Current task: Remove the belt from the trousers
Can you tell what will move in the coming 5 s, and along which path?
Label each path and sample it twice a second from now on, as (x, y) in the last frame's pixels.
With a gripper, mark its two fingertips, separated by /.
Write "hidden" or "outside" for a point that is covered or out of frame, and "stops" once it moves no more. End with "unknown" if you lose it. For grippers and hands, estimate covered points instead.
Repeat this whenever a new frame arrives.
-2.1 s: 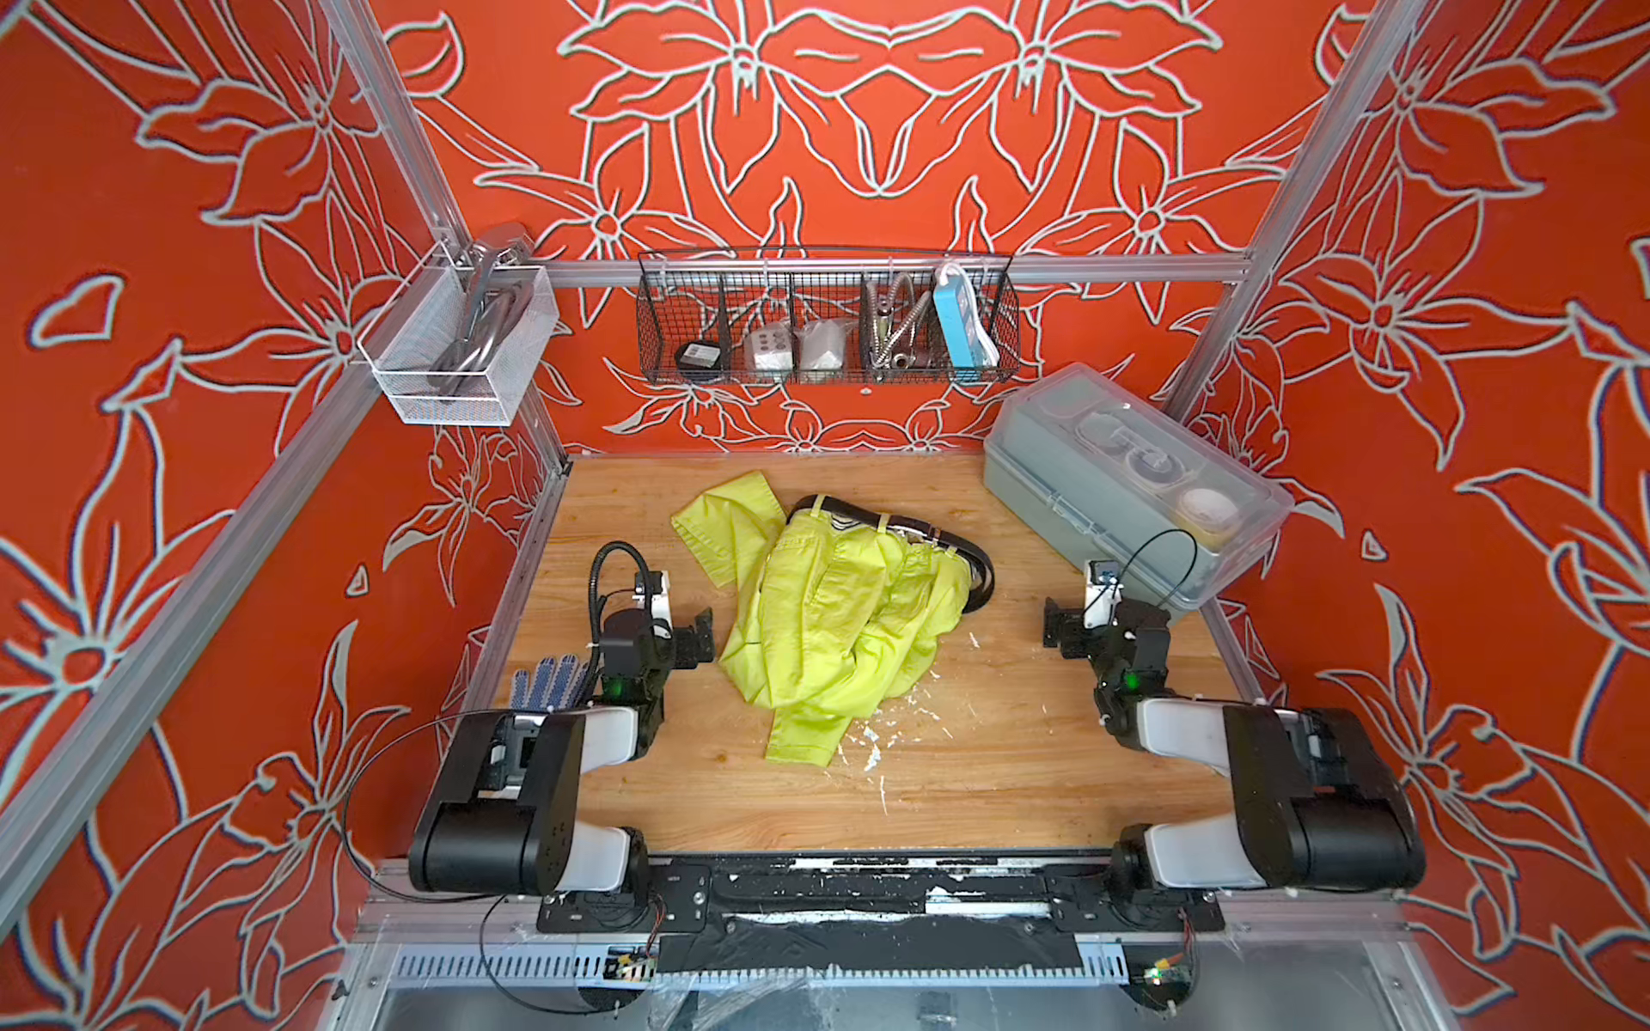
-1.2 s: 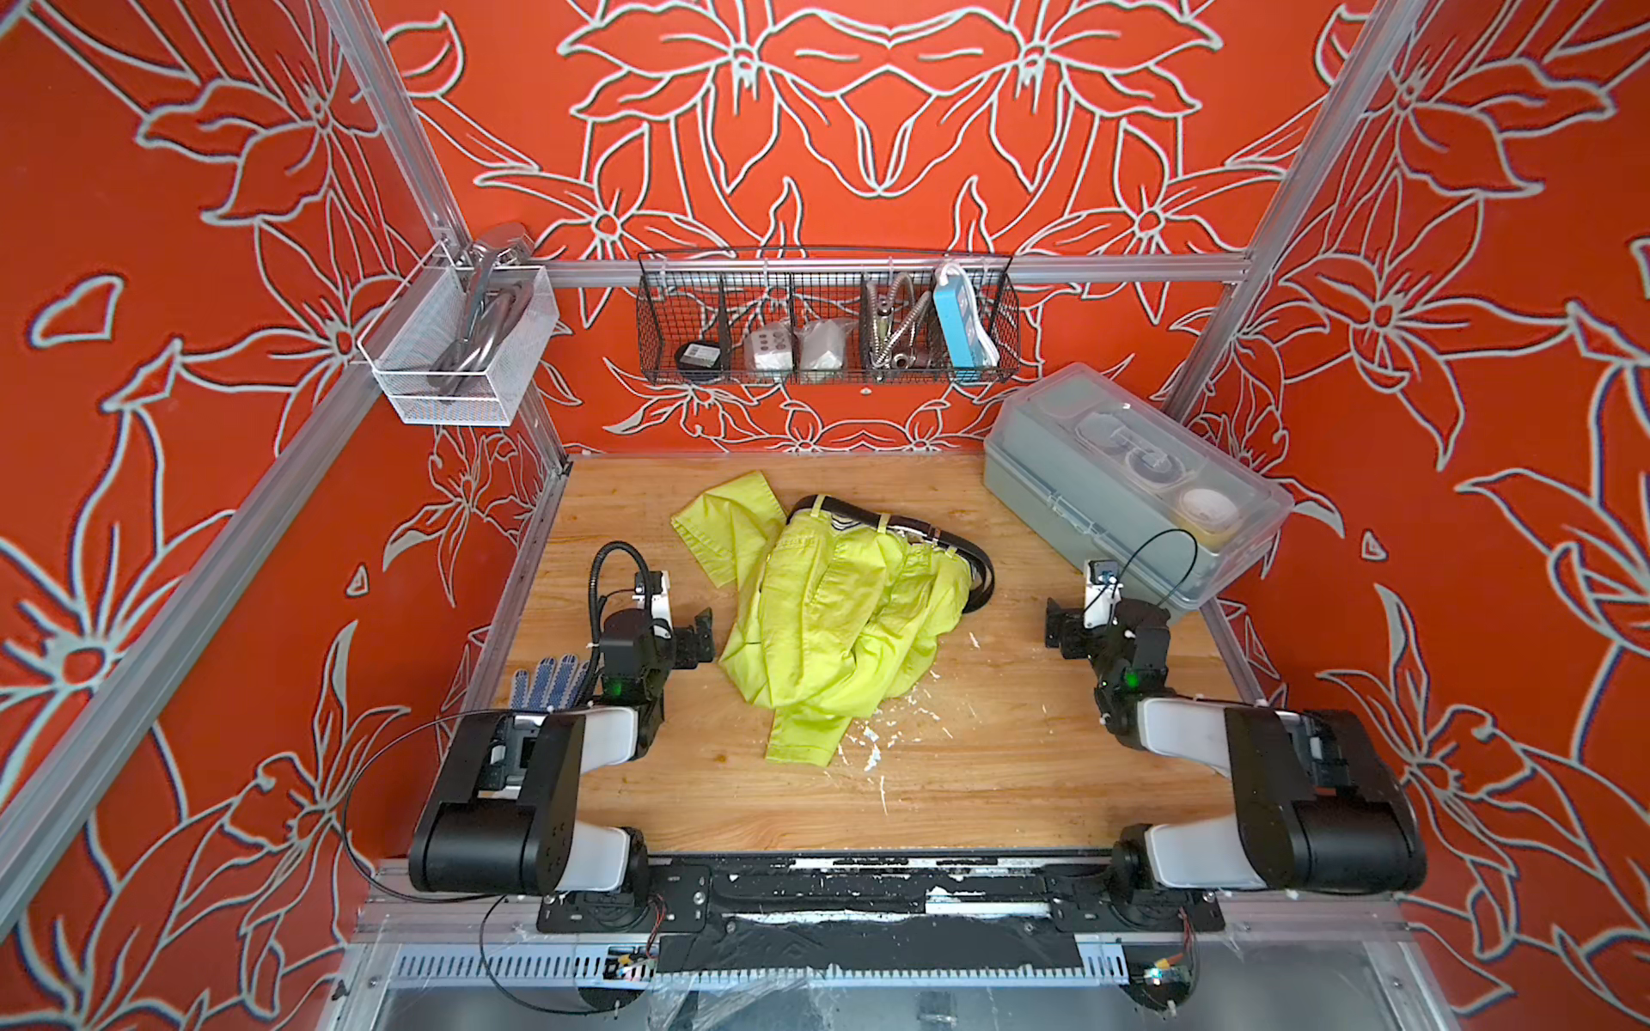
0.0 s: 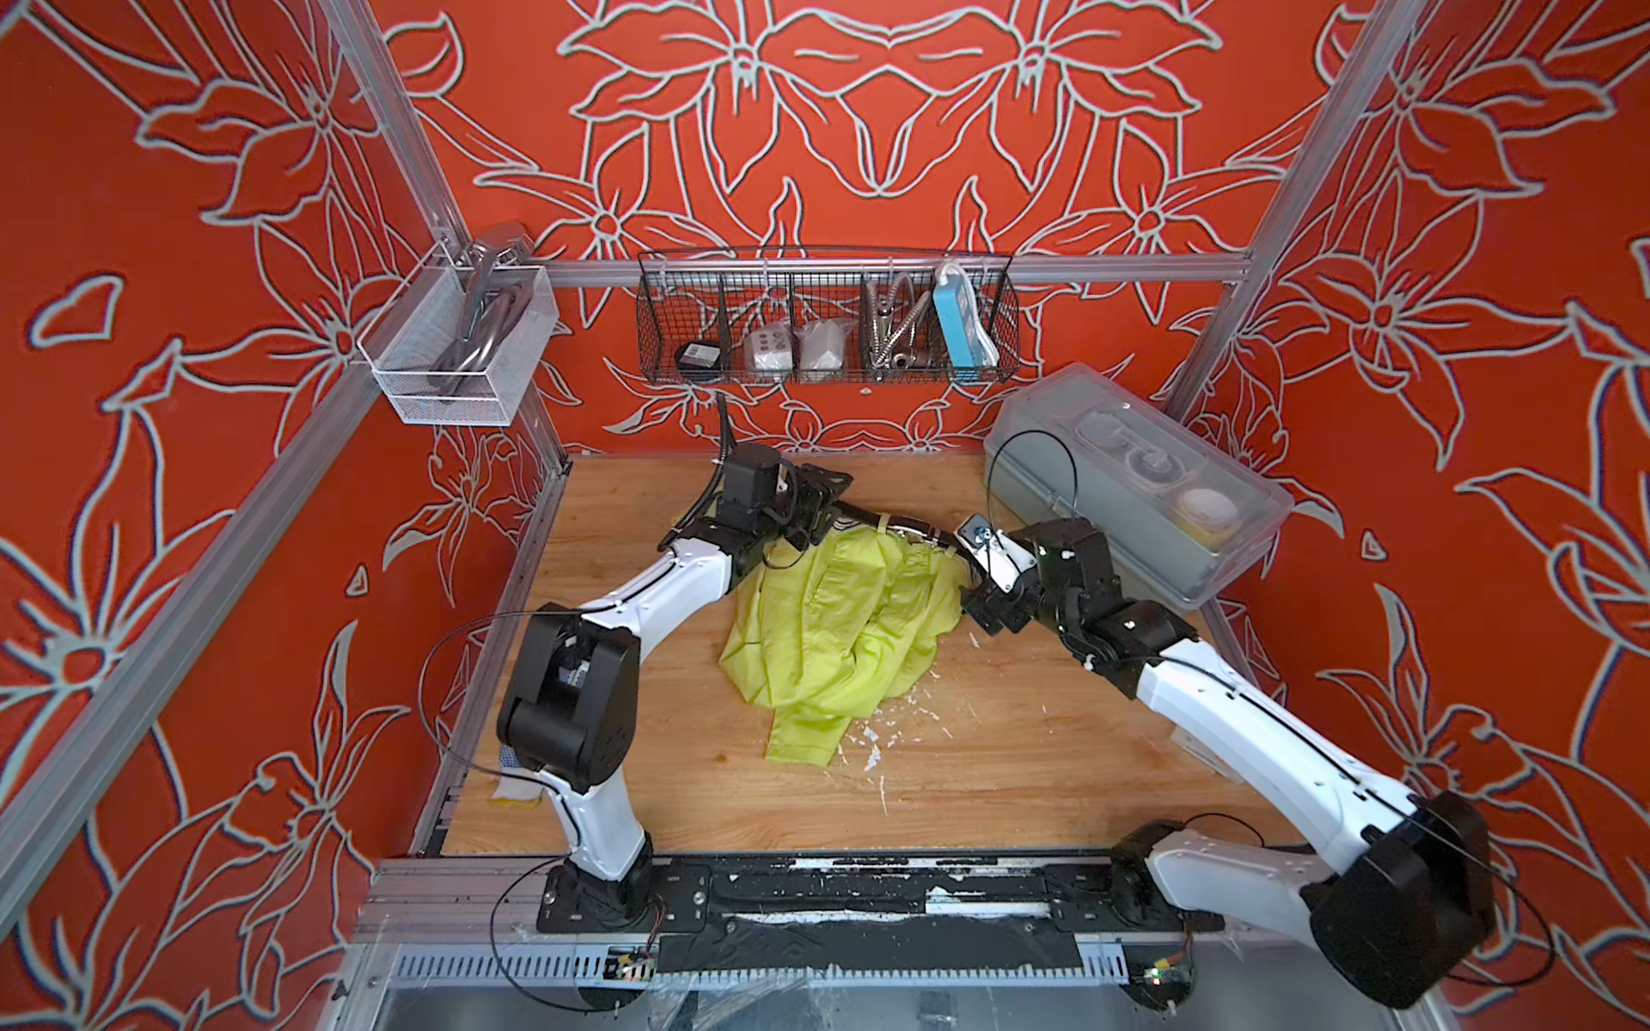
yellow-green trousers: (825, 611) (825, 611) (825, 611) (823, 615) (804, 659) (799, 670) (799, 669) (799, 668) (789, 670) stops
dark leather belt: (910, 536) (910, 536) (910, 536) (914, 540) (919, 622) (920, 642) (922, 638) (925, 631) (920, 644) stops
left gripper: (853, 477)/(830, 523) (869, 474)/(846, 521) (869, 491)/(848, 527) (865, 520)/(852, 535) (866, 553)/(857, 561) (866, 561)/(858, 569) (868, 554)/(860, 563) (871, 541)/(864, 552) (856, 549)/(848, 559) (853, 554)/(846, 564) (851, 567)/(843, 575)
right gripper: (980, 629)/(962, 593) (998, 626)/(980, 590) (981, 620)/(963, 584) (969, 612)/(947, 576) (950, 625)/(931, 595) (923, 654)/(896, 627) (908, 648)/(881, 624) (910, 616)/(892, 595) (876, 624)/(866, 613) stops

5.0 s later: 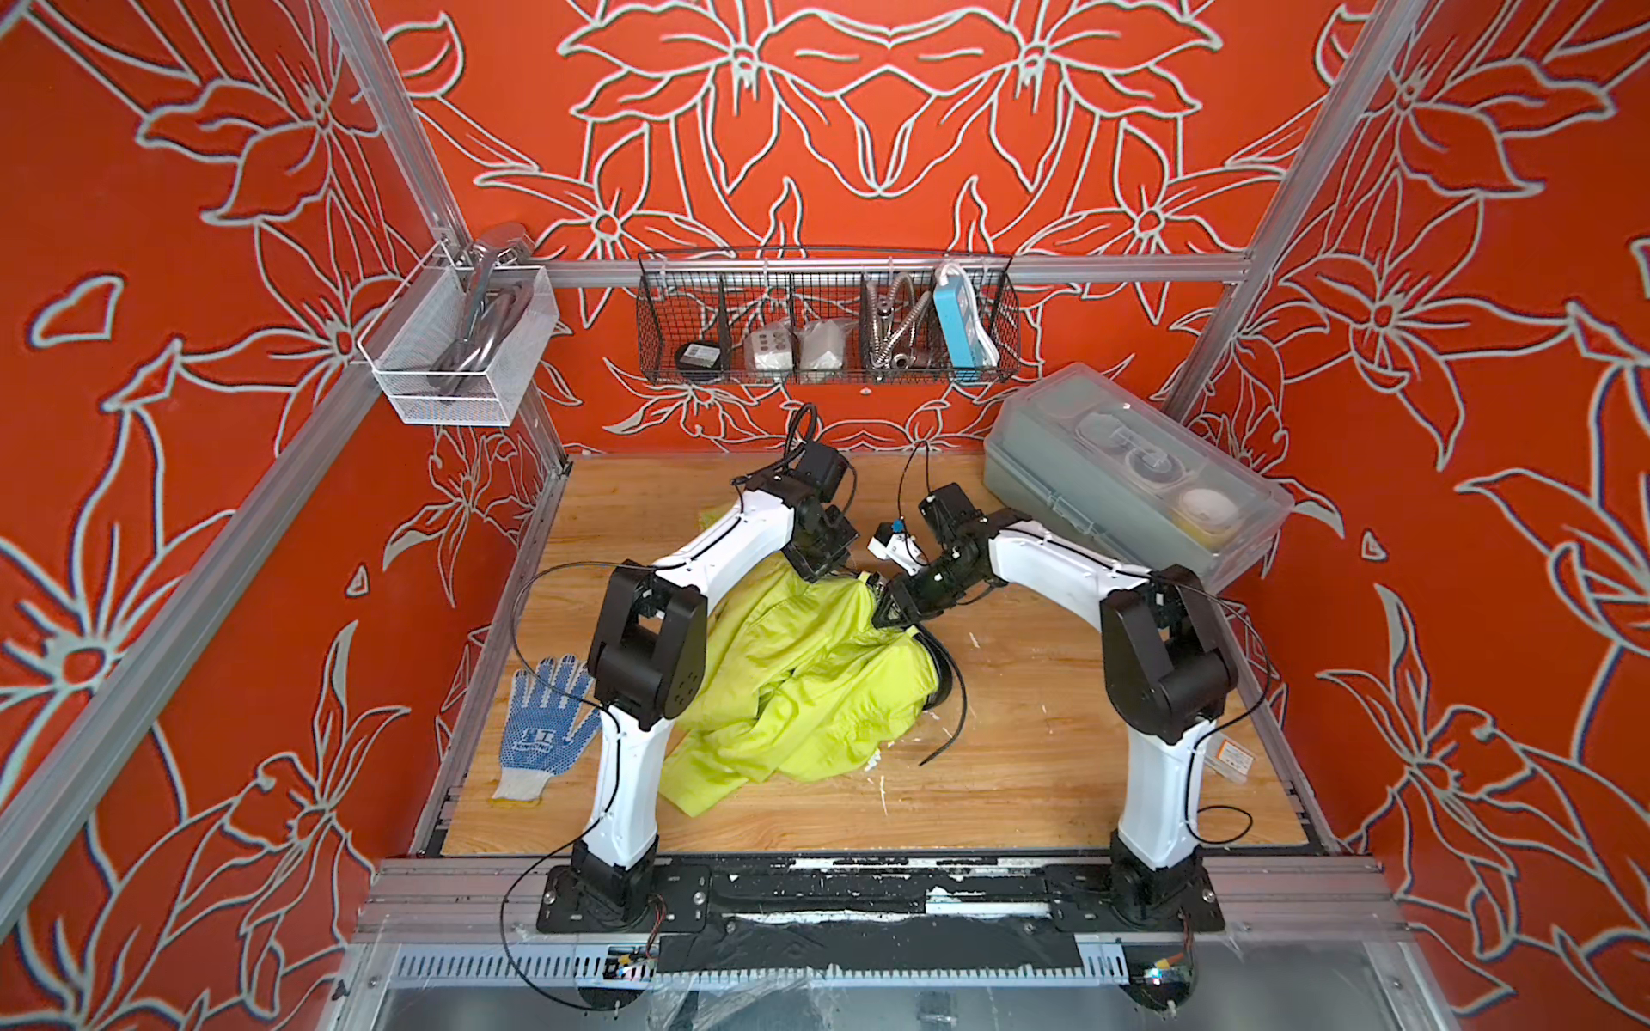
left gripper: (851, 567)/(843, 575) (849, 582)/(841, 590) (853, 588)/(846, 595) (856, 570)/(848, 577) (861, 564)/(853, 572) (861, 563)/(853, 571) (860, 560)/(852, 568) (851, 551)/(844, 559) (831, 539)/(826, 550) (838, 559)/(832, 569) (846, 575)/(838, 583)
right gripper: (882, 626)/(874, 616) (875, 609)/(868, 599) (879, 595)/(864, 572) (890, 626)/(869, 606) (892, 616)/(871, 593) (891, 616)/(870, 593) (890, 615)/(869, 591) (889, 608)/(868, 581) (880, 597)/(857, 566) (883, 607)/(862, 583) (882, 615)/(864, 600)

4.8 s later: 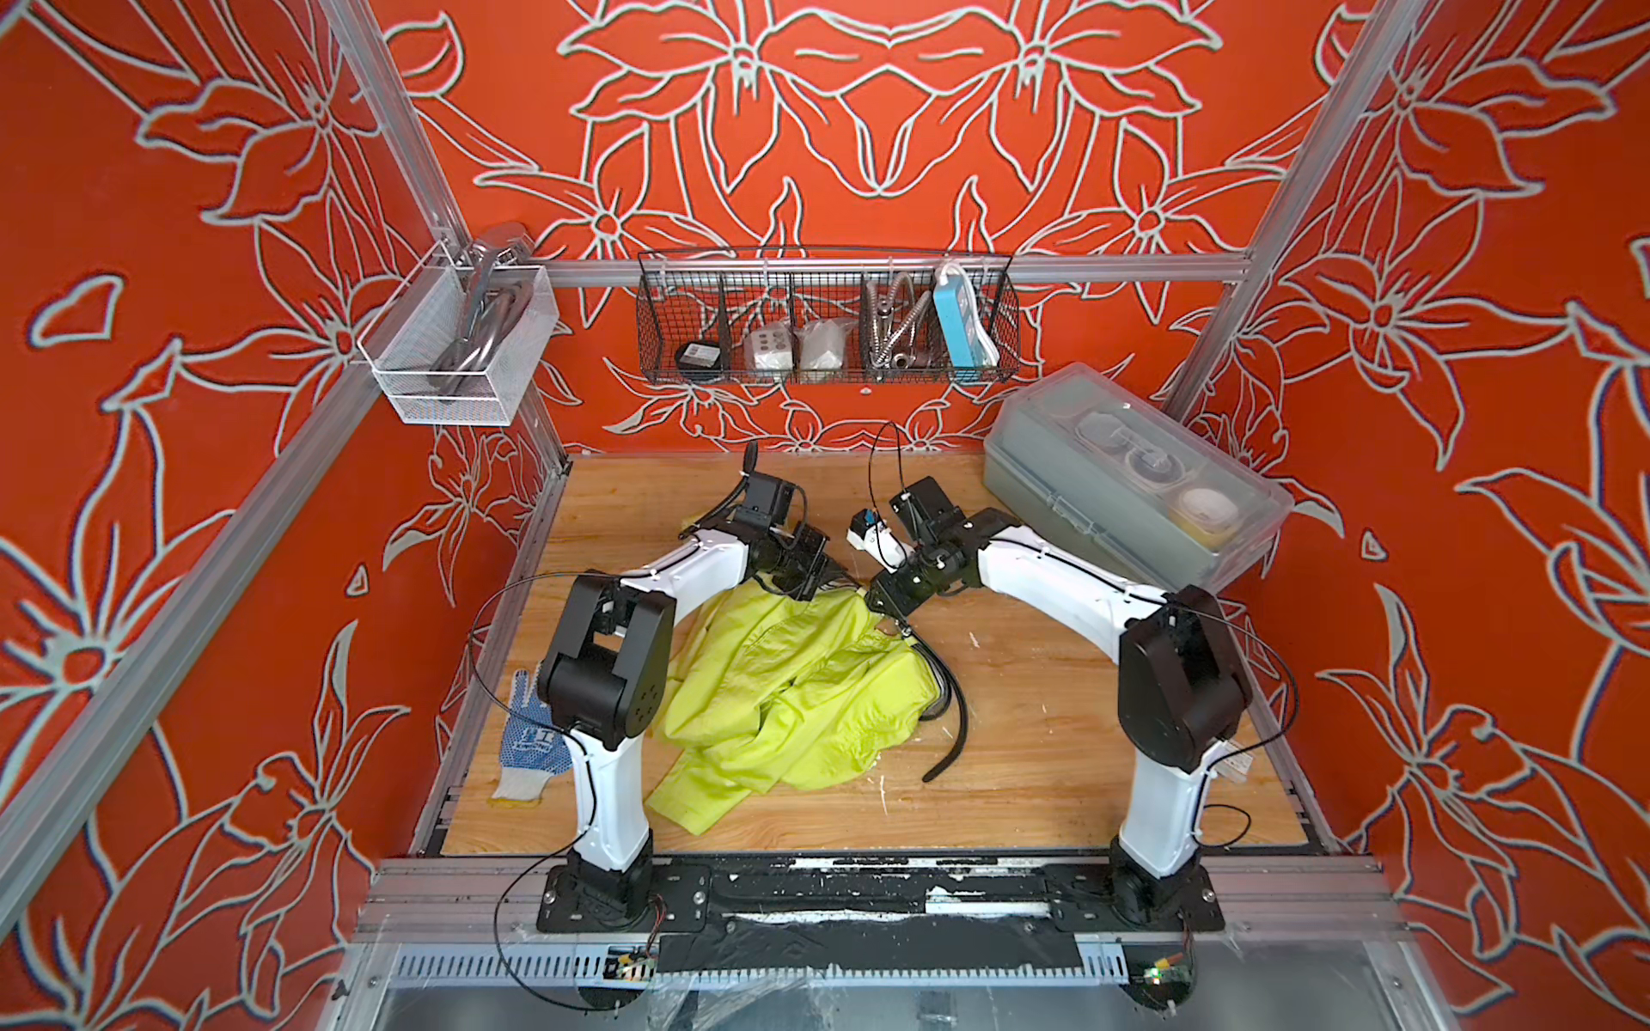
yellow-green trousers: (786, 680) (786, 680) (786, 680) (786, 680) (786, 680) (785, 677) (781, 668) (766, 668) (758, 657) (758, 650) (750, 617)
dark leather belt: (920, 657) (920, 657) (920, 657) (920, 657) (920, 657) (910, 640) (865, 592) (809, 557) (807, 549) (807, 541) (796, 506)
left gripper: (846, 575)/(838, 583) (846, 575)/(838, 583) (848, 575)/(841, 583) (850, 572)/(842, 579) (851, 570)/(843, 577) (837, 553)/(831, 562) (780, 517)/(776, 527) (717, 503)/(714, 513) (714, 487)/(714, 497) (714, 479)/(714, 490) (700, 441)/(703, 451)
right gripper: (884, 616)/(866, 601) (879, 613)/(861, 598) (884, 611)/(871, 598) (884, 611)/(873, 600) (886, 611)/(875, 601) (887, 605)/(876, 594) (893, 597)/(883, 587) (897, 598)/(887, 588) (900, 590)/(890, 580) (907, 583)/(897, 572) (896, 563)/(886, 553)

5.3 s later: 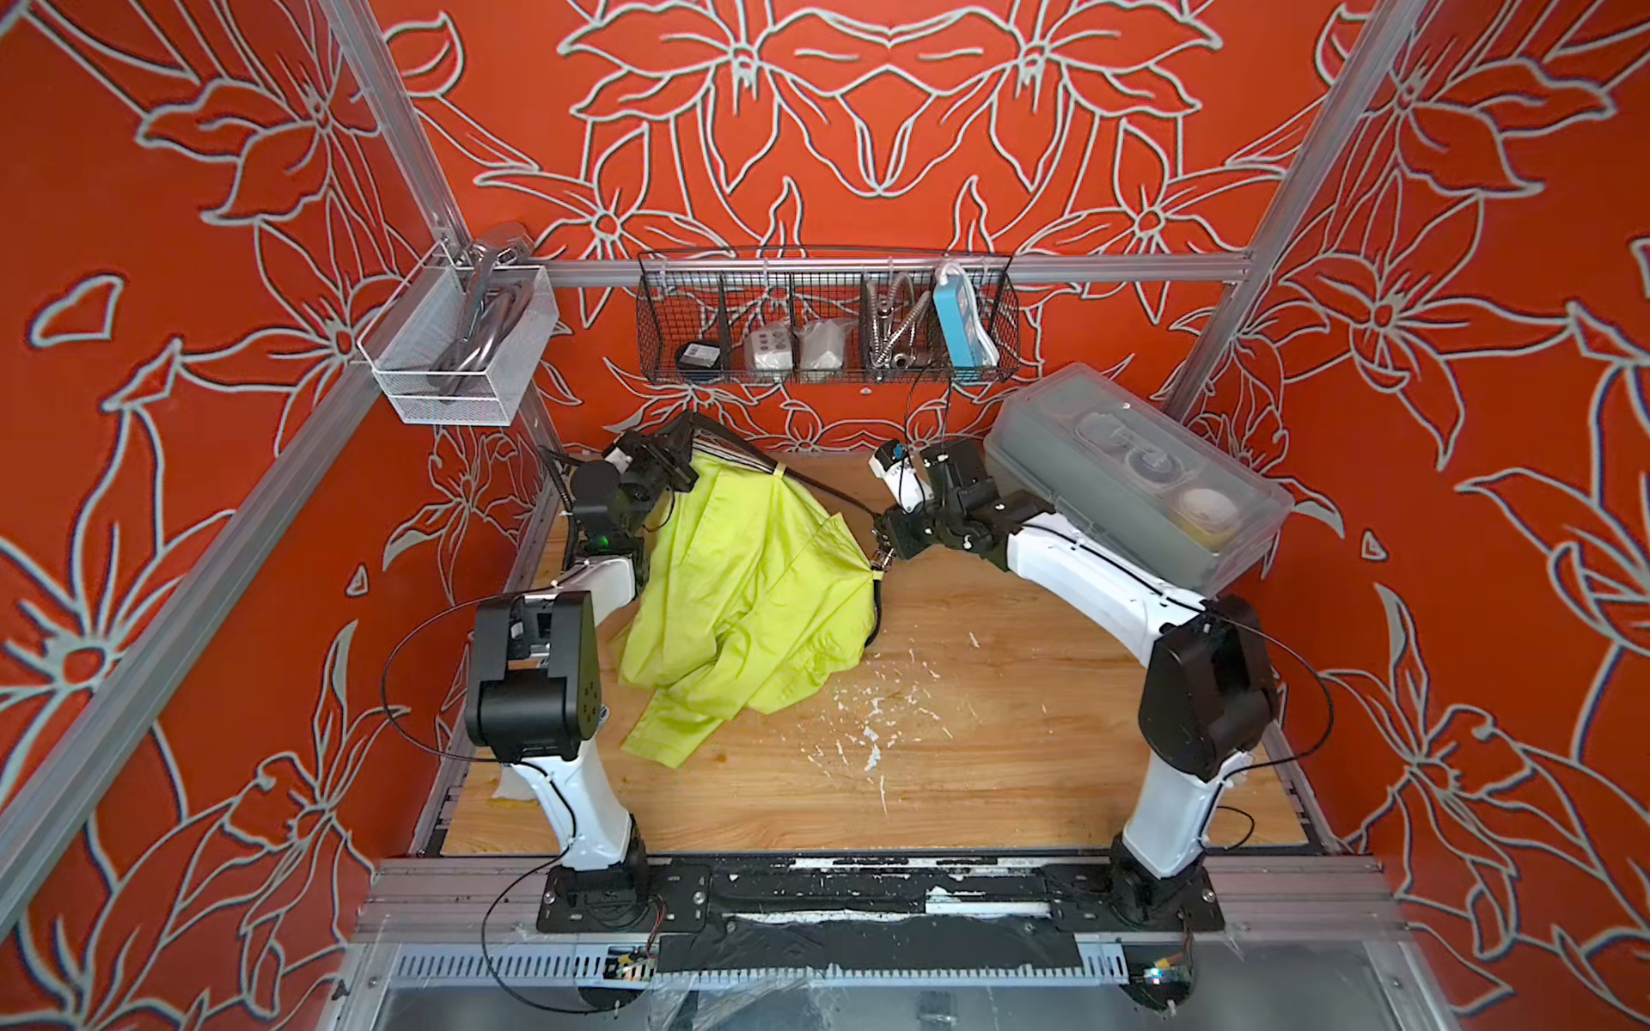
yellow-green trousers: (745, 598) (727, 613) (657, 608) (634, 606) (660, 606) (685, 601) (713, 619) (785, 645) (813, 662) stops
dark leather belt: (789, 485) (745, 505) (606, 492) (592, 507) (662, 491) (715, 470) (723, 492) (742, 526) (758, 552) stops
left gripper: (691, 418)/(696, 428) (642, 464)/(644, 474) (487, 456)/(492, 467) (598, 487)/(599, 497) (669, 469)/(670, 479) (690, 429)/(693, 439) (686, 453)/(688, 463) (687, 484)/(686, 494) (705, 514)/(700, 524) stops
right gripper: (890, 552)/(879, 541) (871, 539)/(861, 526) (951, 572)/(938, 546) (941, 579)/(929, 557) (842, 565)/(832, 552) (771, 586)/(761, 574) (825, 595)/(815, 585) (912, 606)/(902, 594) (895, 575)/(885, 557) (874, 558)/(862, 539) (871, 558)/(860, 543)

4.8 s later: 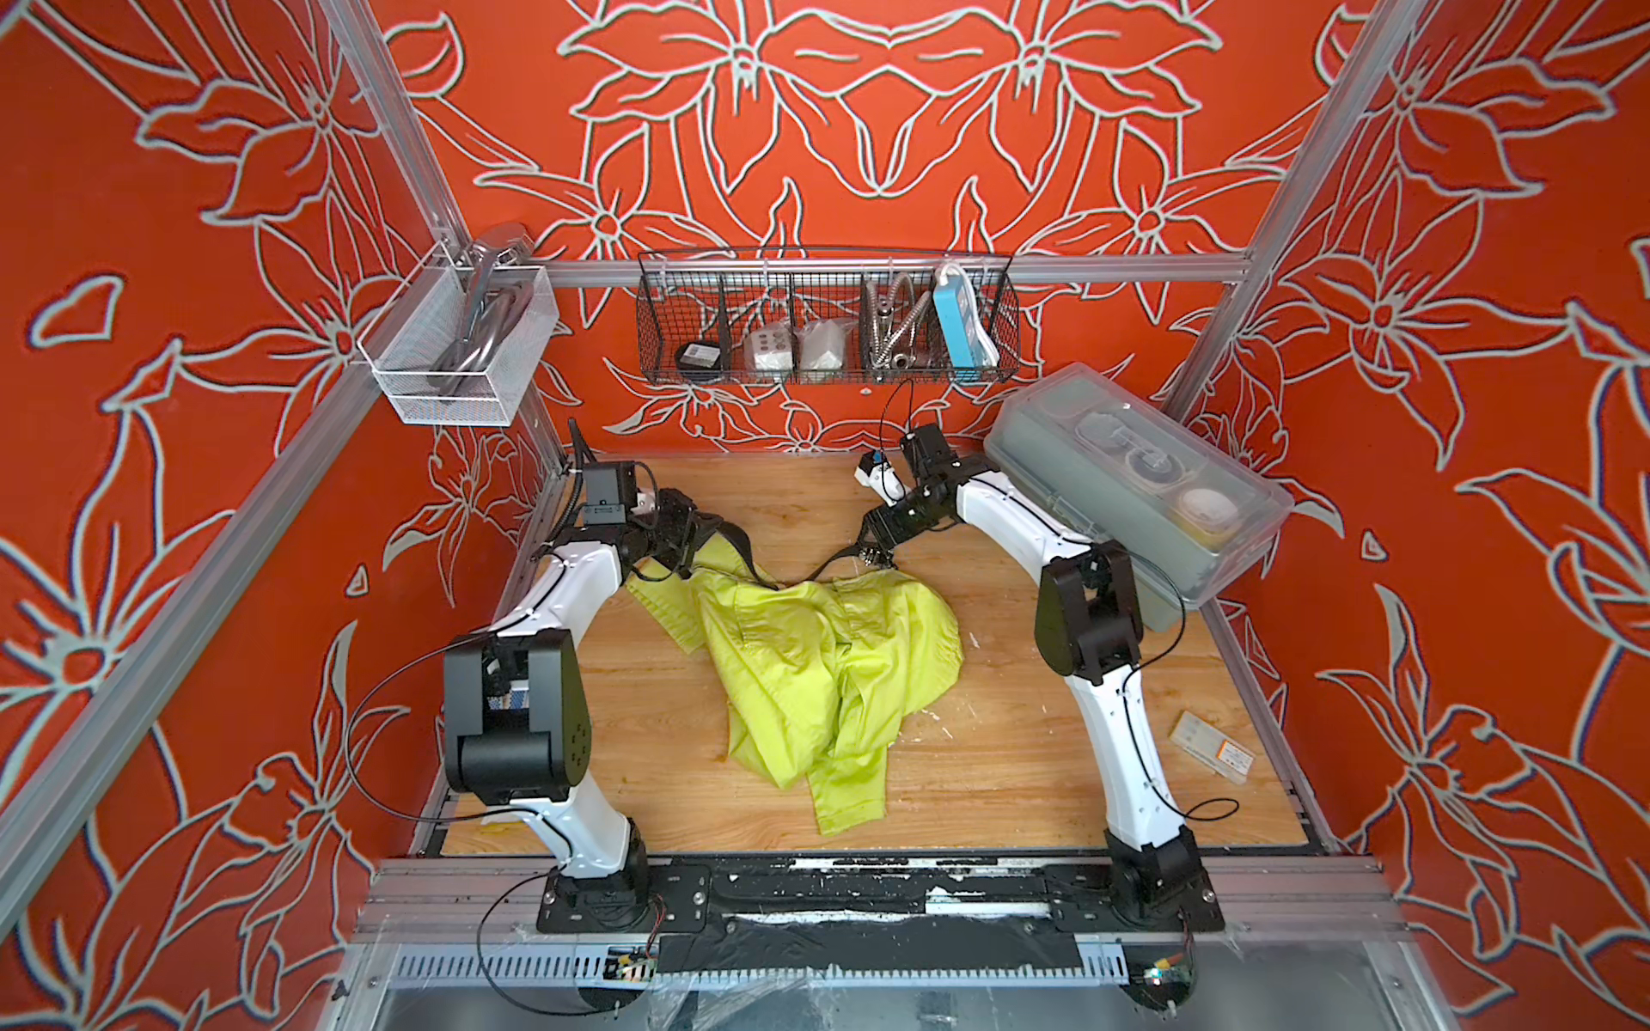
yellow-green trousers: (812, 665) (812, 664) (817, 658) (836, 649) stops
dark leather belt: (760, 557) (761, 554) (773, 533) (810, 523) (827, 515) (830, 513) (830, 513) (833, 511) (828, 503) (857, 537) (875, 543)
left gripper: (712, 521)/(706, 531) (714, 515)/(708, 529) (745, 485)/(732, 519) (812, 476)/(799, 520) (845, 467)/(830, 513) (856, 466)/(842, 513) (858, 479)/(853, 518) (861, 487)/(856, 501) (816, 468)/(811, 483) (823, 473)/(816, 517) (862, 607)/(837, 617)
right gripper: (871, 557)/(858, 539) (873, 559)/(862, 549) (886, 549)/(876, 539) (911, 521)/(901, 510) (912, 513)/(902, 503) (910, 513)/(900, 503) (912, 515)/(902, 505) (915, 525)/(905, 515) (919, 533)/(908, 522) (927, 522)/(917, 512) (917, 506)/(906, 496)

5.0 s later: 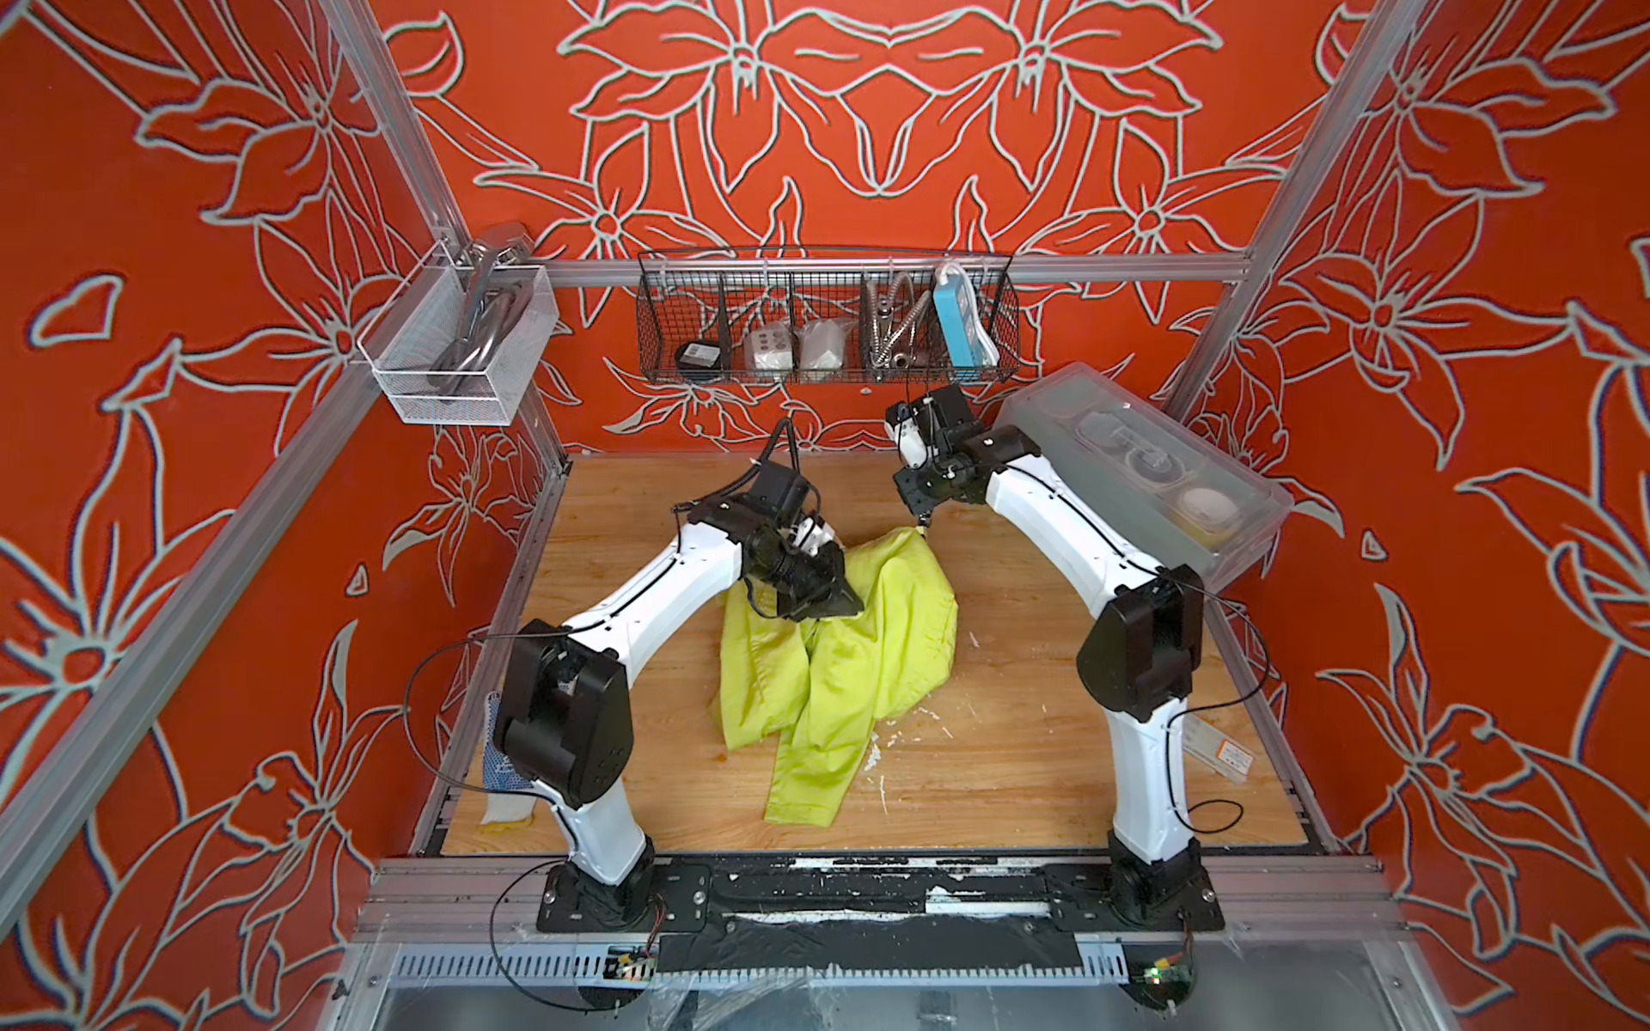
dark leather belt: (876, 544) (856, 528) (952, 489) (1028, 482) (986, 542) (988, 558) stops
left gripper: (861, 603)/(835, 613) (874, 657)/(858, 665) (880, 646)/(864, 654) (864, 639)/(849, 647) (846, 634)/(830, 644) stops
right gripper: (918, 508)/(907, 497) (897, 479)/(887, 469) (1043, 390)/(1034, 377) (1141, 364)/(1133, 348) (1012, 460)/(1004, 447) (985, 514)/(973, 500) (955, 538)/(941, 518) (945, 563)/(925, 538) (942, 570)/(923, 544) (951, 570)/(937, 550) (959, 567)/(946, 549)

